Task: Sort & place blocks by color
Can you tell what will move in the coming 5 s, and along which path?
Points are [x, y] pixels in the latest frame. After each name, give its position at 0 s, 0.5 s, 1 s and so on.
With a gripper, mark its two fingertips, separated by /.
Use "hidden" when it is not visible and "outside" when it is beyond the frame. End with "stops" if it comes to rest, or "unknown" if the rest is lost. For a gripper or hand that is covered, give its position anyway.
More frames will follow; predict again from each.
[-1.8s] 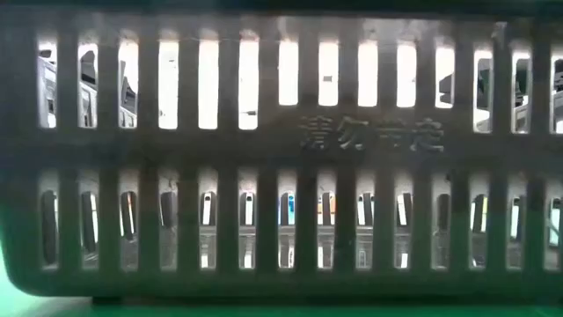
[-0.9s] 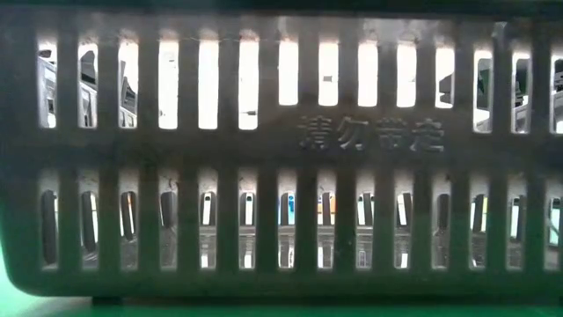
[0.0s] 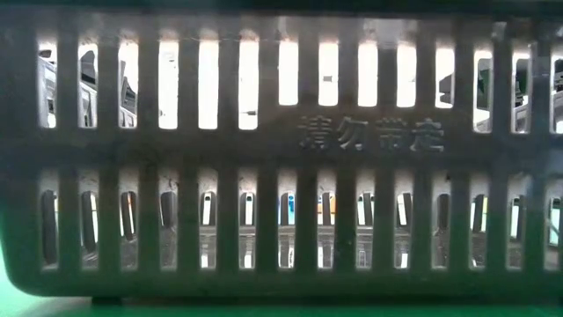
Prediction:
left gripper: [148, 104]/[141, 99] [148, 104]/[141, 99] [148, 104]/[141, 99] [148, 104]/[141, 99] [148, 104]/[141, 99] [148, 102]/[141, 96] [149, 94]/[143, 82] [149, 86]/[144, 68] [148, 79]/[141, 56] [149, 77]/[142, 55] [154, 75]/[162, 54]
right gripper: [431, 90]/[436, 102] [431, 90]/[436, 102] [431, 88]/[436, 102] [431, 82]/[434, 100] [429, 78]/[433, 99] [430, 72]/[436, 94] [435, 65]/[450, 81] [438, 59]/[462, 70] outside outside [387, 92]/[422, 97]

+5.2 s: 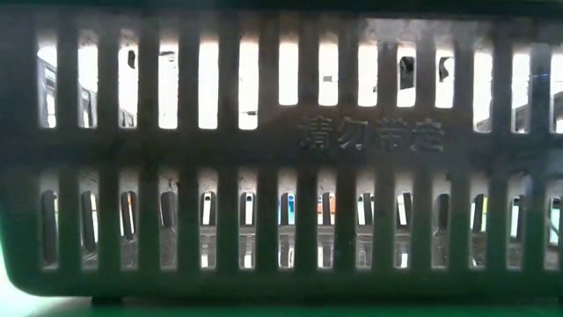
left gripper: [157, 75]/[174, 53] [183, 86]/[191, 69] [185, 98]/[195, 80] [187, 101]/[199, 83] [189, 104]/[204, 86] [216, 99]/[232, 83] [258, 90]/[277, 68] [268, 96]/[289, 74] [258, 111]/[280, 96] [248, 127]/[270, 117] [199, 155]/[229, 150]
right gripper: [387, 92]/[422, 97] [391, 129]/[427, 134] [391, 135]/[426, 139] [389, 126]/[425, 131] [388, 118]/[423, 122] [366, 108]/[396, 108] [312, 93]/[330, 80] [288, 85]/[304, 73] [285, 81]/[304, 80] [282, 77]/[304, 87] [344, 129]/[370, 137]

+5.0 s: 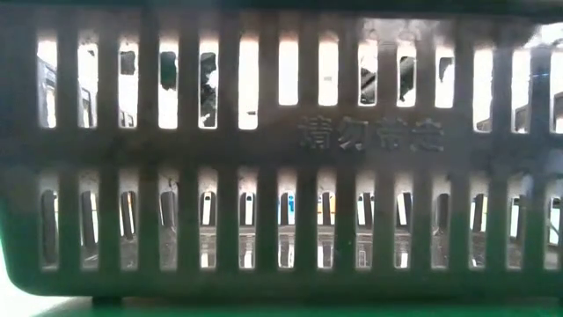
left gripper: [201, 154]/[230, 150] [171, 161]/[206, 157] [146, 169]/[185, 164] [153, 179]/[188, 174] [157, 184]/[192, 179] [160, 183]/[194, 179] [176, 169]/[204, 162] [214, 133]/[231, 121] [224, 114]/[238, 100] [224, 110]/[238, 97] [224, 119]/[238, 105]
right gripper: [343, 128]/[369, 137] [350, 144]/[381, 151] [361, 160]/[396, 164] [394, 170]/[429, 174] [404, 175]/[439, 179] [403, 176]/[438, 180] [392, 173]/[427, 178] [367, 165]/[402, 170] [345, 156]/[380, 161] [335, 154]/[370, 158] [338, 144]/[373, 148]

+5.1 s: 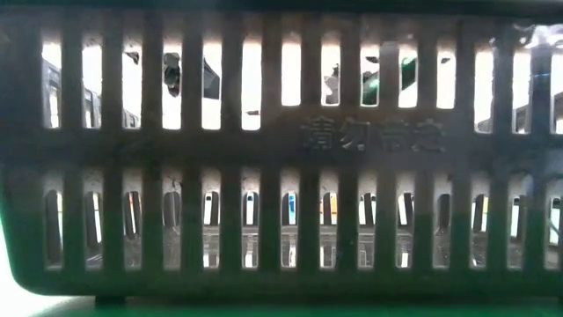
left gripper: [224, 122]/[238, 107] [224, 122]/[238, 107] [224, 122]/[238, 107] [224, 122]/[238, 108] [229, 108]/[243, 96] [236, 86]/[251, 74] outside outside outside outside outside
right gripper: [339, 141]/[374, 145] [405, 138]/[440, 142] [450, 147]/[486, 151] [458, 140]/[492, 144] [417, 95]/[447, 99] [359, 71]/[383, 75] [352, 92]/[368, 99] outside outside [312, 70]/[329, 75] [325, 82]/[344, 87]

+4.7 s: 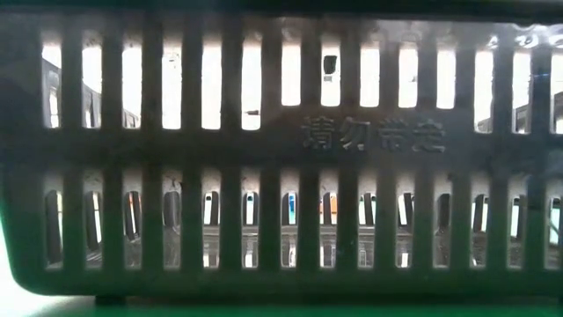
orange block: [329, 205] [329, 205] [329, 205] [329, 205] [329, 205] [329, 205] [329, 205] [329, 205] [329, 205] hidden [315, 102]
right gripper: [312, 70]/[329, 75] [334, 89]/[354, 96] [346, 97]/[363, 104] [348, 102]/[367, 110] [350, 110]/[374, 119] [374, 145]/[403, 154] [349, 173]/[390, 179] [327, 193]/[374, 197] [311, 188]/[355, 191] [305, 144]/[347, 147] [329, 79]/[378, 82]

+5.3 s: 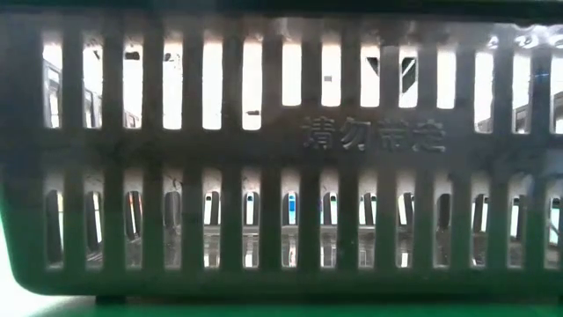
orange block: hidden hidden [335, 144] [281, 217] stops
green block: hidden hidden hidden hidden hidden hidden hidden [147, 87] [156, 76] hidden hidden
left gripper: outside outside outside outside outside outside outside [119, 95]/[149, 73] [123, 86]/[157, 63] outside outside
right gripper: [361, 46]/[424, 48] [356, 48]/[457, 53] [367, 50]/[462, 58] [353, 57]/[441, 57] [349, 56]/[425, 54] [347, 55]/[424, 53] [347, 55]/[424, 53] [322, 58]/[393, 53] [283, 80]/[333, 65] [283, 104]/[314, 94] [283, 106]/[317, 119]

